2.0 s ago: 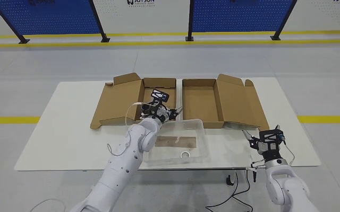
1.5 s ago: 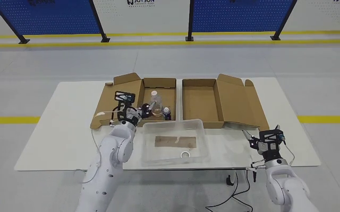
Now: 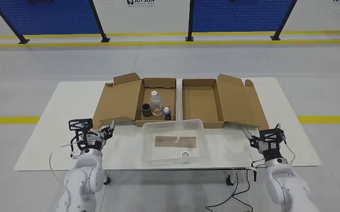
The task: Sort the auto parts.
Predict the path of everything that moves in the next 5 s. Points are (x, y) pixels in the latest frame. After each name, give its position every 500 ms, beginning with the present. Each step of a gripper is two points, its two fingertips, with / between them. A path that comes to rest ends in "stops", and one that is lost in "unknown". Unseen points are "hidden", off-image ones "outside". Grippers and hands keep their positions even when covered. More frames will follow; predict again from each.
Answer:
robot's right gripper: (243, 129)/(278, 124) (218, 125)/(248, 109) (198, 118)/(224, 95) (186, 131)/(207, 110) (186, 144)/(202, 121) (186, 145)/(200, 121) (185, 149)/(197, 123) (186, 155)/(196, 129) (185, 154)/(191, 137) (184, 156)/(187, 146) (183, 151)/(183, 151)

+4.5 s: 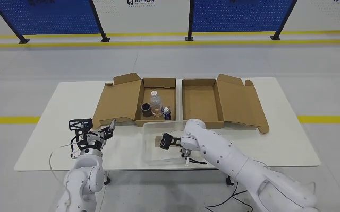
white tape roll: (185, 155) (182, 154) (167, 137) (166, 135) (162, 131) (164, 125) (172, 116) (190, 101) (204, 103) (207, 109) (210, 112)
robot's right gripper: (184, 156)/(187, 146) (183, 151)/(183, 151) (170, 134)/(170, 133) (166, 132)/(167, 132) (162, 129)/(162, 129) (164, 122)/(164, 122) (174, 113)/(174, 113) (194, 96)/(195, 96) (209, 100)/(210, 100) (212, 107)/(213, 107) (211, 112)/(212, 112)

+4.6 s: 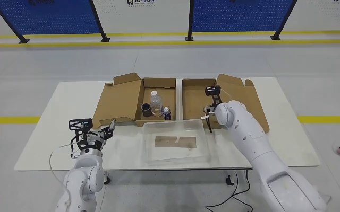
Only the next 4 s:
robot's right gripper: (212, 109)/(212, 109) (211, 112)/(213, 112) (198, 106)/(221, 105) (200, 96)/(224, 94) (217, 111)/(242, 111) (227, 125)/(250, 123) stops

